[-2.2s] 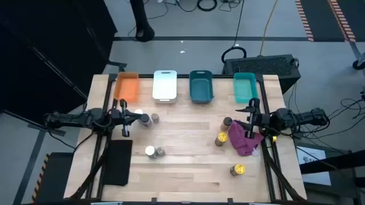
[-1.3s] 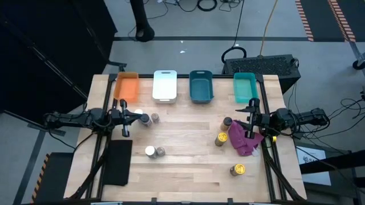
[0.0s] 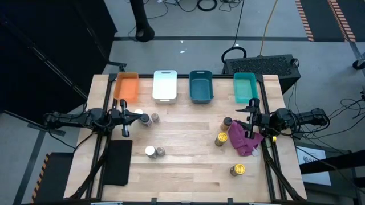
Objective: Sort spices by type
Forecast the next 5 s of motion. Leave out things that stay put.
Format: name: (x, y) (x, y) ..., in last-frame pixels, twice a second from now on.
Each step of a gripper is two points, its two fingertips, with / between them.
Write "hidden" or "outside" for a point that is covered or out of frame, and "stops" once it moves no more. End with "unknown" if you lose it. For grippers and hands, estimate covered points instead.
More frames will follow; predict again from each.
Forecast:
robot's left gripper: (142, 115)/(142, 116) (142, 115)/(142, 116) (142, 115)/(142, 116) (138, 111)/(138, 112) (136, 111)/(136, 111) (134, 104)/(134, 104) (136, 104)/(136, 104) (151, 109)/(151, 110) (163, 113)/(163, 114) (175, 119)/(175, 119) (177, 121)/(177, 121)
robot's right gripper: (235, 120)/(236, 111) (235, 120)/(236, 111) (235, 120)/(236, 111) (235, 120)/(236, 111) (234, 117)/(235, 109) (231, 102)/(235, 96) (230, 99)/(236, 94) (231, 106)/(236, 101) (226, 105)/(231, 99) (222, 105)/(227, 99) (232, 116)/(237, 111)

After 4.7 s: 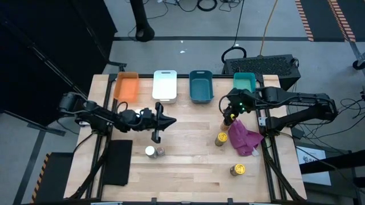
black-capped brown spice bottle: (226, 124) (226, 124) (226, 124) (226, 124) (226, 124) (225, 124) (225, 124) (225, 124) (225, 124) (223, 121) (218, 115)
robot's right gripper: (224, 111)/(228, 106) (233, 117)/(238, 113) (228, 118)/(236, 112) (225, 122)/(235, 114) (222, 122)/(232, 115) (223, 123)/(232, 116) (222, 124)/(232, 117) (223, 123)/(230, 118) (224, 122)/(229, 119) (224, 120)/(229, 116) (219, 111)/(224, 107)

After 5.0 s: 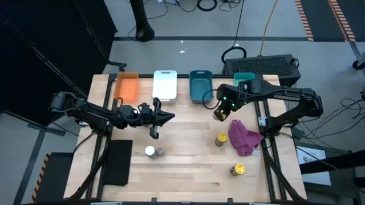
black-capped brown spice bottle: (218, 115) (208, 97) (206, 78) (204, 72) (203, 78) (200, 81) stops
robot's left gripper: (174, 115)/(174, 115) (166, 113)/(166, 113) (165, 106)/(165, 106) (165, 104)/(165, 105) (165, 101)/(165, 101) (165, 101)/(165, 102) (165, 102)/(165, 102) (165, 102)/(166, 103) (166, 110)/(166, 110) (164, 115)/(164, 115) (164, 115)/(164, 116)
robot's right gripper: (219, 111)/(224, 107) (206, 92)/(210, 87) (206, 75)/(210, 70) (207, 68)/(211, 64) (201, 78)/(204, 74) (198, 78)/(201, 73) (196, 76)/(200, 71) (195, 70)/(199, 64) (190, 90)/(192, 81) (204, 120)/(205, 111) (207, 130)/(207, 120)

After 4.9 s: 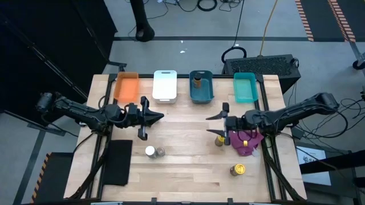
robot's left gripper: (164, 115)/(164, 116) (165, 115)/(165, 115) (175, 123)/(175, 123) (176, 123)/(177, 123) (168, 123)/(168, 123) (162, 117)/(163, 117) (158, 116)/(161, 121) (157, 112)/(159, 120) stops
robot's right gripper: (207, 130)/(206, 120) (212, 125)/(212, 115) (220, 115)/(222, 105) (224, 108)/(227, 99) (230, 107)/(233, 99) (226, 108)/(230, 99) (227, 110)/(229, 102) stops

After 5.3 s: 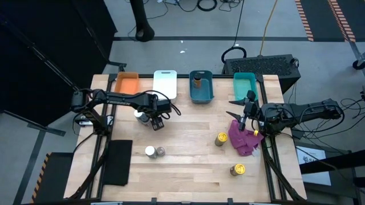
robot's left gripper: (155, 113)/(157, 120) (155, 116)/(158, 123) (156, 115)/(159, 122) (156, 114)/(159, 121) (156, 116)/(159, 122) (155, 114)/(159, 122) (155, 116)/(158, 124) (158, 117)/(161, 123) (169, 117)/(171, 124) (167, 114)/(168, 121) (156, 96)/(159, 102)

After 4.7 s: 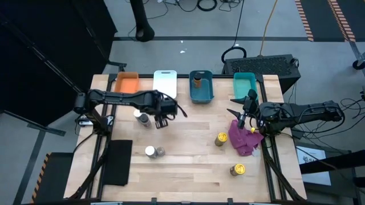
robot's left gripper: (159, 105)/(161, 112) (151, 87)/(154, 93) (129, 76)/(135, 80) (124, 78)/(130, 80) (125, 84)/(131, 86) (125, 86)/(131, 87) (125, 86)/(131, 87) (125, 89)/(131, 91) (126, 92)/(132, 93) stops

